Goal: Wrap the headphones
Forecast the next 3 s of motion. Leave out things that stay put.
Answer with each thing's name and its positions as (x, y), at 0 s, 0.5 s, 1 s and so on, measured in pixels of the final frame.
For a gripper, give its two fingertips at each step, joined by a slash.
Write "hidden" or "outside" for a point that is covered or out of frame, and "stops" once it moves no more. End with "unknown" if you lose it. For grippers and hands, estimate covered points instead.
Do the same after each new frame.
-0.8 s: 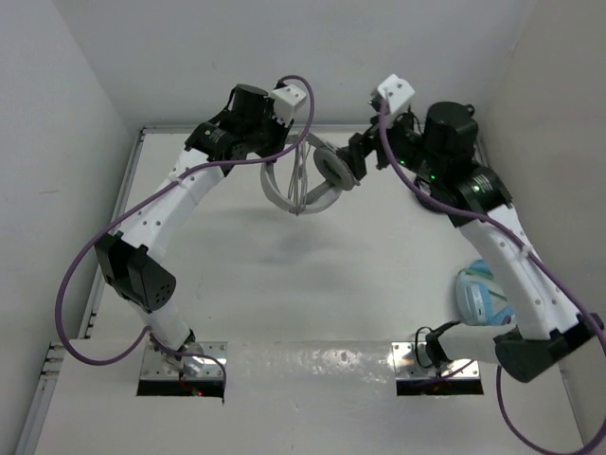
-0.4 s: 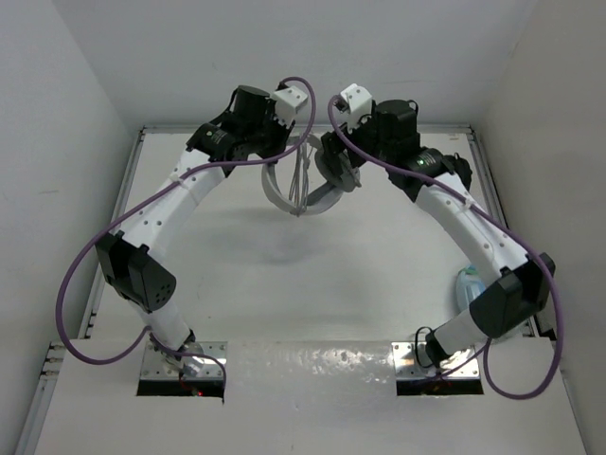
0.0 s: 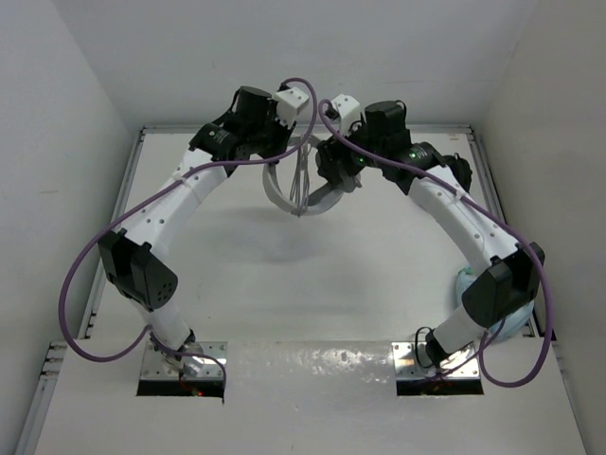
white headphones: (308, 177) (319, 178) (333, 201) (358, 231) (373, 231) stops
robot's left gripper: (283, 146)/(287, 149) (281, 143)/(303, 161) (234, 91)/(269, 108) (231, 116)/(265, 132) (235, 126)/(267, 139) (228, 140)/(260, 153) (204, 186)/(238, 196)
robot's right gripper: (320, 171)/(342, 152) (337, 165)/(347, 159) (358, 196)/(370, 192) (378, 230)/(389, 228) (398, 231)/(409, 233) (404, 188)/(439, 194) (437, 239)/(472, 254)

